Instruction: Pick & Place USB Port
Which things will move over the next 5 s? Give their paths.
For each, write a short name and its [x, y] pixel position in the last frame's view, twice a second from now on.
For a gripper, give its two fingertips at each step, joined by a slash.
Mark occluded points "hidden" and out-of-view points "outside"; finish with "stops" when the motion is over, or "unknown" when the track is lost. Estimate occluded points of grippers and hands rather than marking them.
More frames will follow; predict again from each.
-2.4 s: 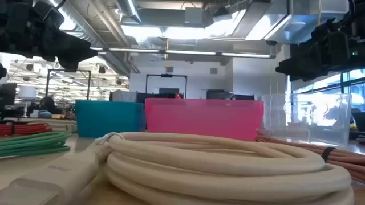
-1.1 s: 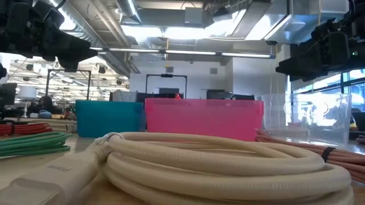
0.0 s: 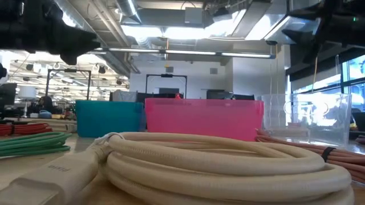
robot's left gripper: [102, 45]/[98, 38] [98, 21]/[95, 7] outside outside outside [119, 13]/[123, 8] [109, 40]/[115, 39] [86, 62]/[91, 63] [83, 68]/[88, 69] stops
robot's right gripper: [286, 11]/[282, 28] outside outside outside outside [246, 23]/[253, 31] [266, 65]/[276, 65] [277, 80]/[286, 80] [273, 107]/[281, 106] [281, 122]/[286, 120] [283, 135]/[285, 134]

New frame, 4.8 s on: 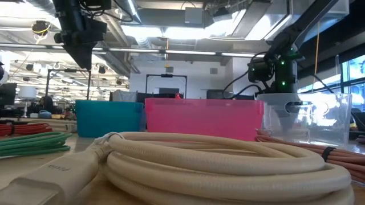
beige coiled cable: [288, 134] [288, 133] [287, 133] [283, 117] [267, 77] [226, 42] [205, 69] hidden hidden hidden hidden
robot's right gripper: [283, 133]/[286, 131] [279, 131]/[279, 131] [281, 131]/[281, 131] [283, 117]/[283, 117] [258, 60]/[258, 61] [220, 18]/[221, 20] [201, 48]/[201, 50] [201, 94]/[202, 95] [197, 122]/[197, 123] [193, 111]/[195, 115] [203, 42]/[208, 47]

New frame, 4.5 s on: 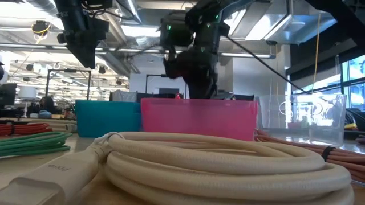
small pink cable: hidden hidden hidden hidden hidden hidden hidden [131, 90] [129, 70] [127, 59] [128, 81]
robot's left gripper: [87, 67]/[92, 69] [88, 67]/[93, 69] [108, 67]/[114, 65] [117, 101]/[123, 100] [120, 123]/[126, 123] [120, 129]/[124, 130] [126, 127]/[126, 127] [137, 74]/[137, 74] [129, 44]/[130, 43] [127, 66]/[128, 66] [125, 90]/[125, 90]
robot's right gripper: [193, 111]/[195, 115] [203, 42]/[208, 47] [239, 13]/[245, 16] [243, 14]/[249, 17] [243, 16]/[249, 19] [243, 16]/[249, 19] [242, 16]/[248, 18] [242, 16]/[248, 18] [243, 16]/[248, 18] [245, 18]/[249, 19] [246, 18]/[248, 18]

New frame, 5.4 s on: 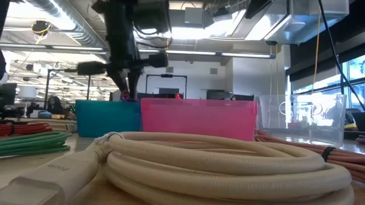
small purple cable: [363, 140] [363, 140] [363, 140] [363, 140] [363, 140] [363, 140] [363, 140] [363, 140] [363, 140] [352, 123] [334, 95]
teal plastic bin: [109, 119] [113, 119] [117, 119] [120, 120] stops
robot's left gripper: [130, 105]/[131, 104] [134, 126]/[135, 126] [135, 130]/[141, 130] [134, 114]/[149, 111] [136, 37]/[146, 31] [106, 6]/[113, 1] outside stops
robot's right gripper: [246, 19]/[248, 18] [250, 21]/[252, 21] [250, 21]/[252, 21] [250, 21]/[252, 21] [251, 34]/[255, 37] [296, 55]/[308, 58] [349, 58]/outside outside outside outside outside

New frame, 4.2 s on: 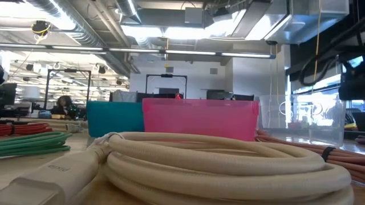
small purple cable: [363, 140] [345, 112] [327, 84] [309, 56] [275, 69] [272, 87] [279, 117] [279, 130] stops
robot's right gripper: outside outside outside [311, 52]/[314, 53] [275, 67]/[279, 67] [270, 88]/[274, 88] [274, 116]/[278, 117] [277, 131]/[280, 131] [259, 122]/[279, 125] [260, 56]/[274, 55] [242, 38]/[253, 39]

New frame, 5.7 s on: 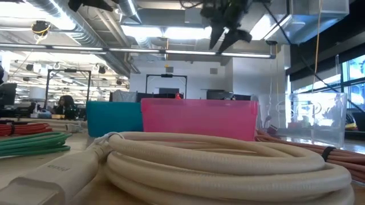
white coiled cable: hidden hidden hidden hidden hidden hidden [187, 91] [190, 69] [192, 47] [197, 77] [204, 109]
robot's left gripper: [113, 11]/[119, 4] [117, 4]/outside stops
robot's right gripper: [209, 50]/[216, 54] [190, 92]/[198, 95] [197, 112]/[204, 113] [198, 127]/[206, 128] [199, 127]/[200, 127] [195, 121]/[196, 121] [198, 78]/[198, 78] [207, 54]/[207, 54] [208, 39]/[208, 39] [214, 75]/[214, 75] [207, 102]/[207, 102]

